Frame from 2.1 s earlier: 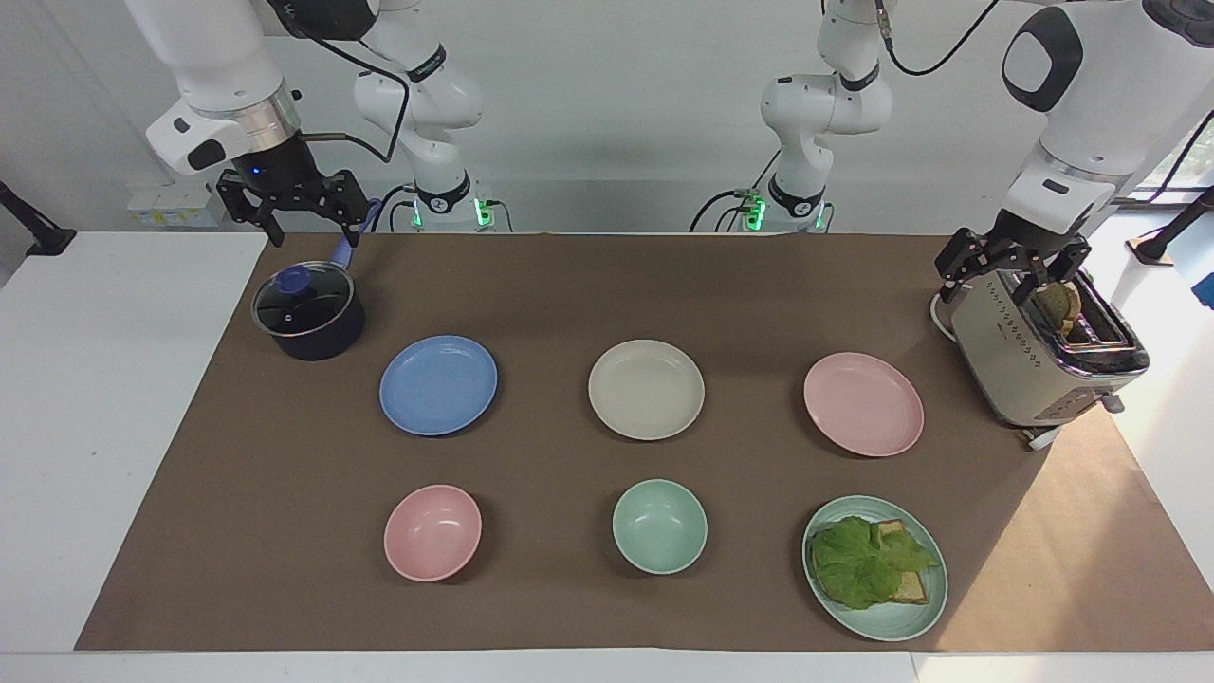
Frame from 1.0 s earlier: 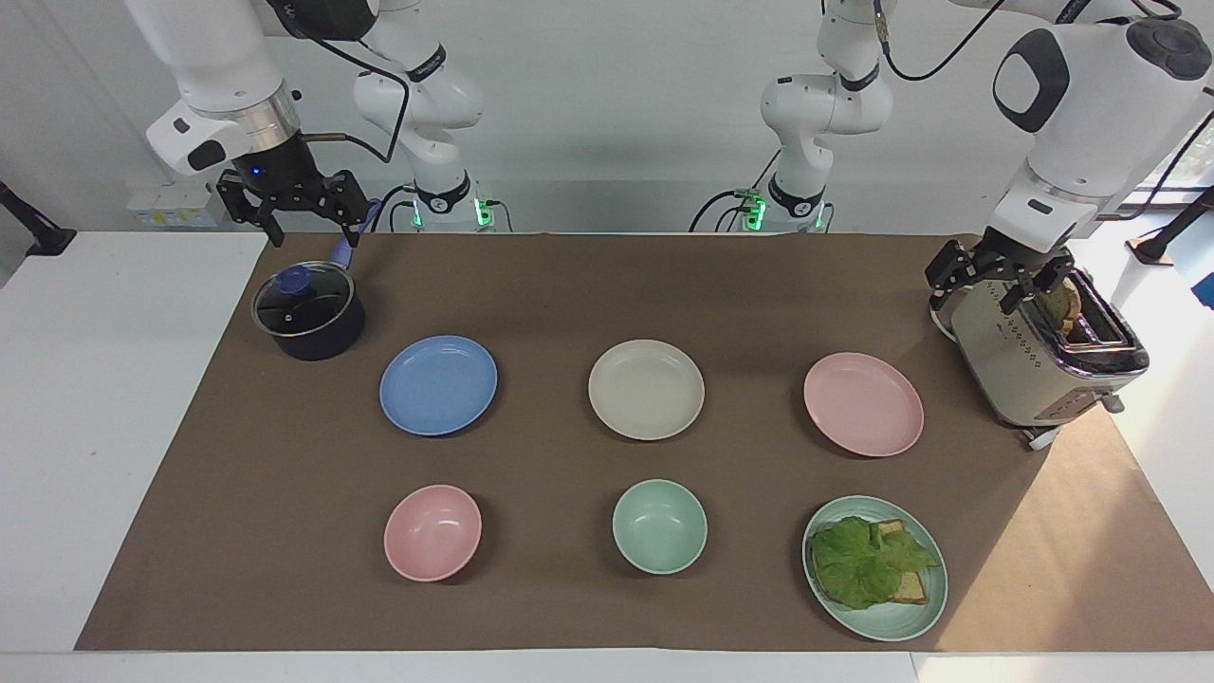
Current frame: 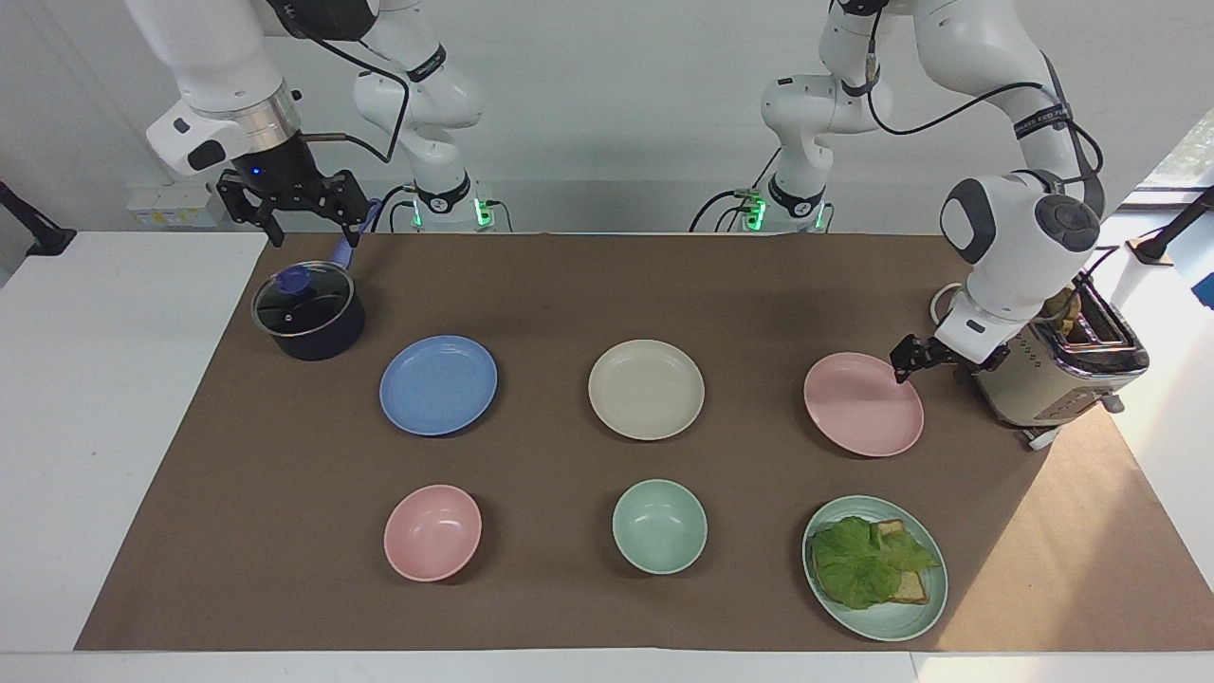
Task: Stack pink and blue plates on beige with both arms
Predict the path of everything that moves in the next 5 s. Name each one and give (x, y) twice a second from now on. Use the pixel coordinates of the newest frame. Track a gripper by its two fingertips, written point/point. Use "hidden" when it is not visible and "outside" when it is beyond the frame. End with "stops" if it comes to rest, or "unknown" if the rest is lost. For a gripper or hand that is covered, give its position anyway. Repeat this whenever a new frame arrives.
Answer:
pink plate: (863, 404) (863, 404) (863, 404) (860, 403) (842, 385) (772, 376) (674, 374) (646, 383) stops
robot's left gripper: (903, 380)/(958, 379) (903, 389)/(953, 386) (884, 387)/(930, 382) (895, 385)/(907, 384) (897, 371)/(900, 371) (845, 356)/(847, 355) (727, 357)/(730, 357) (695, 362)/(707, 361) (732, 377)/(780, 373) (840, 362)/(897, 360) (915, 318)/(980, 317)
robot's right gripper: (282, 241)/(352, 241) (282, 241)/(352, 241) (281, 241)/(351, 241) (281, 241)/(351, 241) (281, 241)/(351, 241) (280, 241)/(351, 242) (281, 242)/(351, 242) (281, 242)/(351, 242) (280, 243)/(350, 244) (287, 267)/(355, 268) (323, 335)/(384, 337)

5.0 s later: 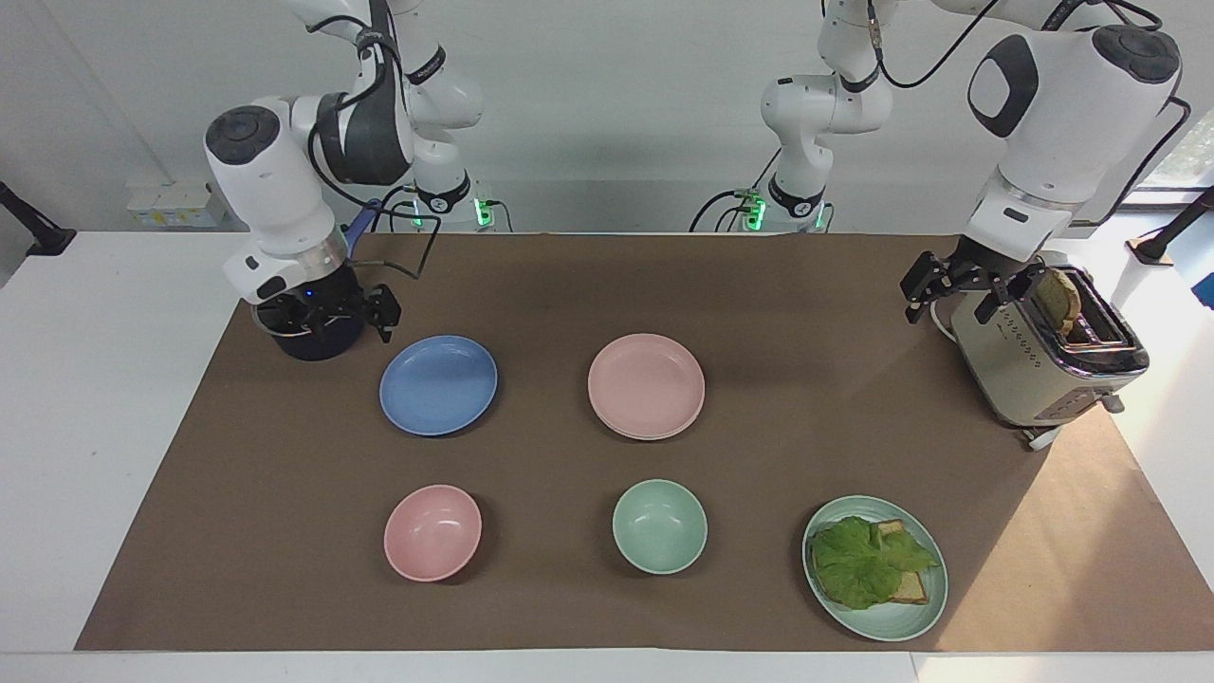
blue plate: (438, 385) (438, 385) (438, 385) (440, 392) (486, 390) (585, 381) (637, 383) stops
robot's right gripper: (323, 335)/(384, 337) (351, 380)/(402, 380) (362, 393)/(394, 393) (385, 393)/(389, 392) (411, 386)/(414, 386) (523, 375)/(526, 375) (586, 373)/(589, 373) stops

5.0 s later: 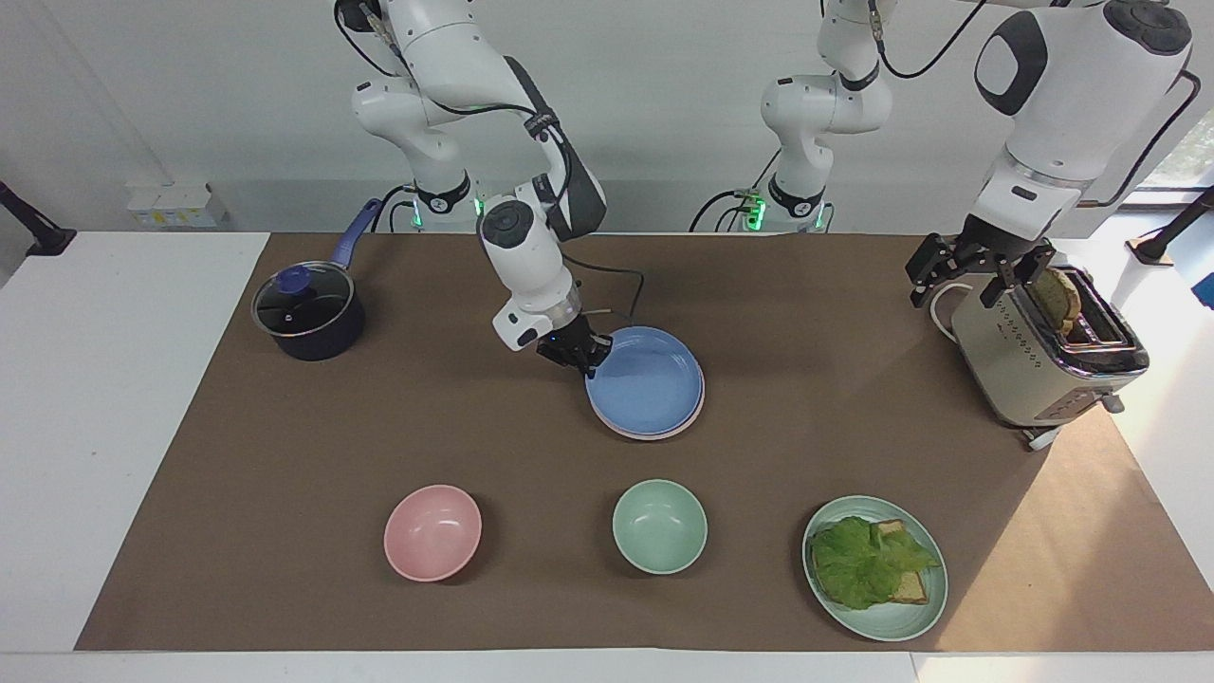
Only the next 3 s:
robot's right gripper: (588, 375)/(590, 375) (574, 377)/(605, 377) (483, 375)/(534, 381) (336, 348)/(393, 358) (249, 283)/(314, 293) (255, 247)/(323, 256) (272, 242)/(340, 250)

